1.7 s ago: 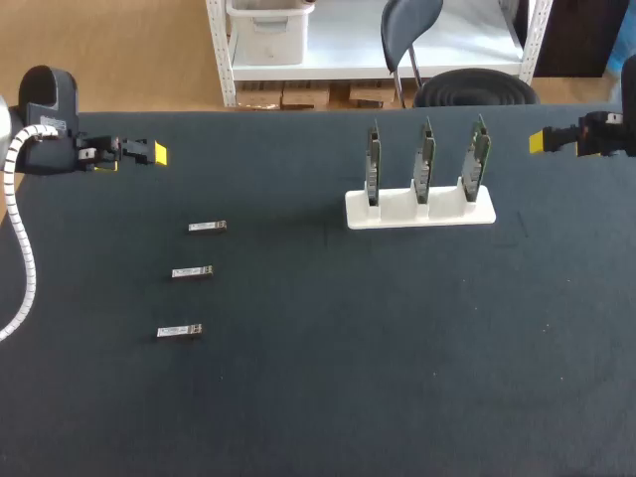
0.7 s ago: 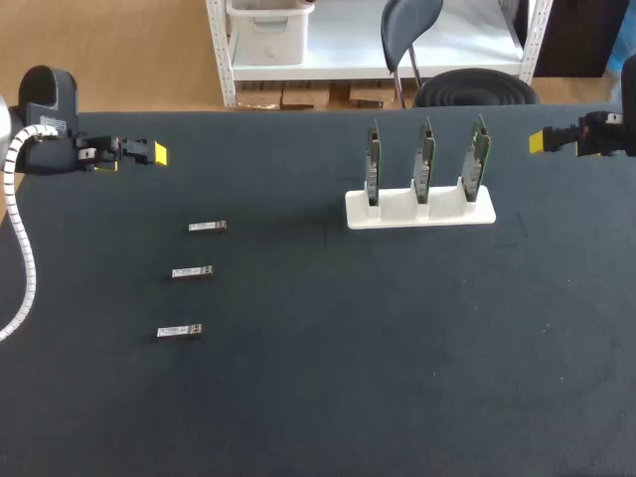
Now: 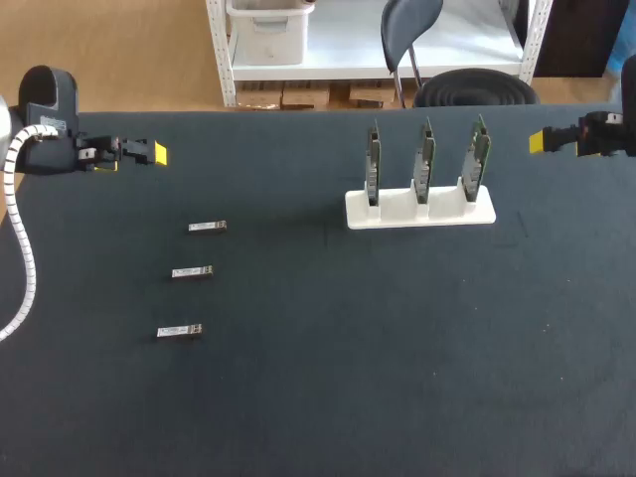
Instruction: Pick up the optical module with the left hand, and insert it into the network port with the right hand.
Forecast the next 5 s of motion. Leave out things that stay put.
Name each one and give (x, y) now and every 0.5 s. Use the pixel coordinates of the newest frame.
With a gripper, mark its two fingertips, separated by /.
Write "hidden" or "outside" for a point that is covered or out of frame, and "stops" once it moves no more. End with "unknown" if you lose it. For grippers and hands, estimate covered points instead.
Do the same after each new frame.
silver optical module: (207, 227) (207, 227) (207, 227) (207, 227) (207, 227) (207, 227) (207, 227) (210, 208) (217, 163) (249, 69) (303, 58)
robot's left gripper: (117, 164)/(162, 158) (114, 157)/(159, 163) (142, 142)/(173, 170) (174, 177)/(183, 216) (190, 201)/(191, 238) (197, 210)/(198, 249) (197, 219)/(197, 252) (199, 230)/(199, 236) (206, 174)/(209, 179) (235, 70)/(240, 73) (295, 72)/(299, 75)

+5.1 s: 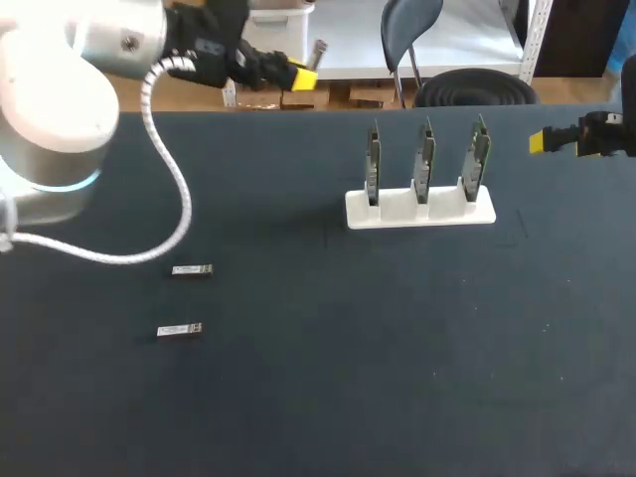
silver optical module: (314, 60) (350, 75) (371, 81) (372, 80) (378, 90) (382, 98) stops
robot's left gripper: (308, 76)/(312, 80) (358, 85)/(361, 89) (366, 95)/(368, 99) (372, 94)/(373, 98) (377, 105)/(379, 108) (381, 113)/(382, 117) stops
robot's right gripper: (534, 146)/(578, 149) (534, 146)/(578, 149) (534, 146)/(578, 149) (534, 146)/(578, 149) (534, 146)/(578, 149) (534, 146)/(578, 149) (534, 146)/(578, 149) (533, 140)/(577, 139) (527, 104)/(564, 84) (475, 114)/(492, 79) (446, 113)/(444, 80)

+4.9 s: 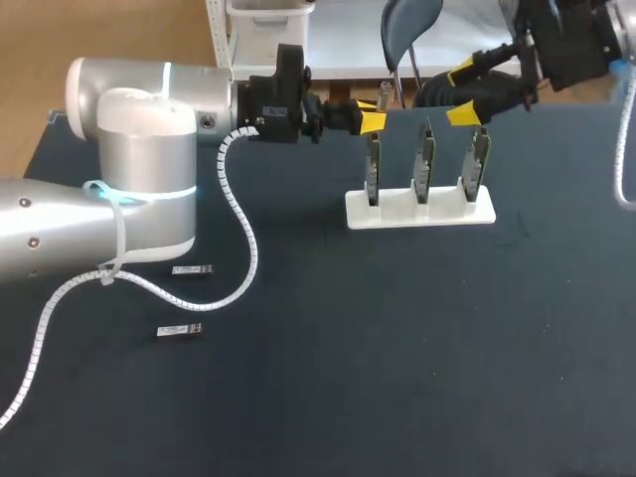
robot's right gripper: (451, 115)/(451, 79) (435, 114)/(421, 88) (419, 105)/(405, 79) (406, 106)/(396, 78) (394, 105)/(383, 77) (387, 103)/(376, 76) (386, 106)/(377, 80) (387, 104)/(379, 79) (386, 104)/(377, 80) (382, 97)/(380, 91) (383, 98)/(381, 94)

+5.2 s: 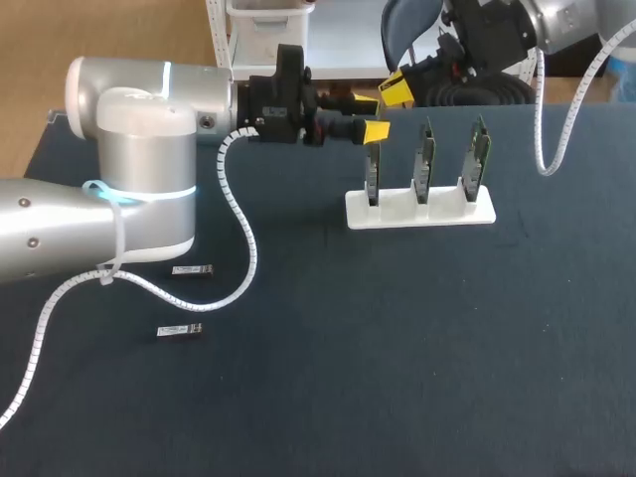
silver optical module: (384, 103) (386, 105) (389, 107) (391, 108) (391, 109) (388, 109) (380, 112) (373, 117) stops
robot's left gripper: (376, 108)/(385, 128) (350, 112)/(361, 142) (356, 129)/(363, 161) (354, 129)/(361, 161) (356, 133)/(363, 165) stops
robot's right gripper: (384, 97)/(382, 93) (386, 96)/(385, 92) (389, 99)/(388, 95) (390, 99)/(389, 95) (391, 99)/(389, 95) (390, 101)/(388, 97) (379, 104)/(378, 100) (371, 112)/(369, 107) stops

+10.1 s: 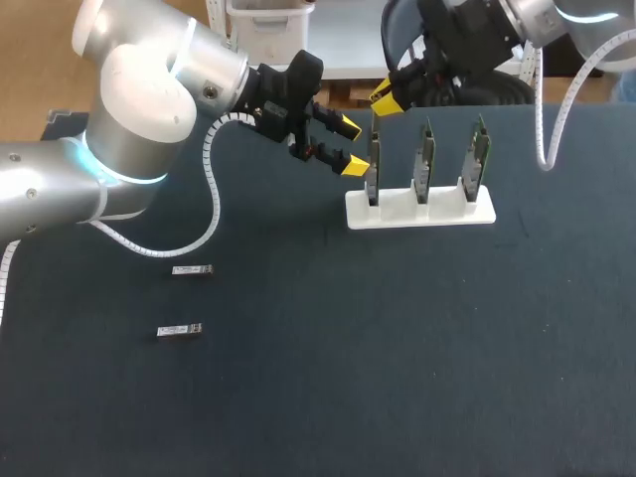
silver optical module: (377, 114) (377, 119) (376, 121) (376, 120) (375, 126) (375, 137) (374, 144) stops
robot's right gripper: (376, 107)/(375, 101) (376, 112)/(375, 106) (375, 114)/(374, 108) (375, 114)/(374, 108) (376, 117)/(375, 111) (375, 121)/(374, 111) (381, 123)/(378, 91) (378, 114)/(378, 107) (374, 119)/(374, 118) stops

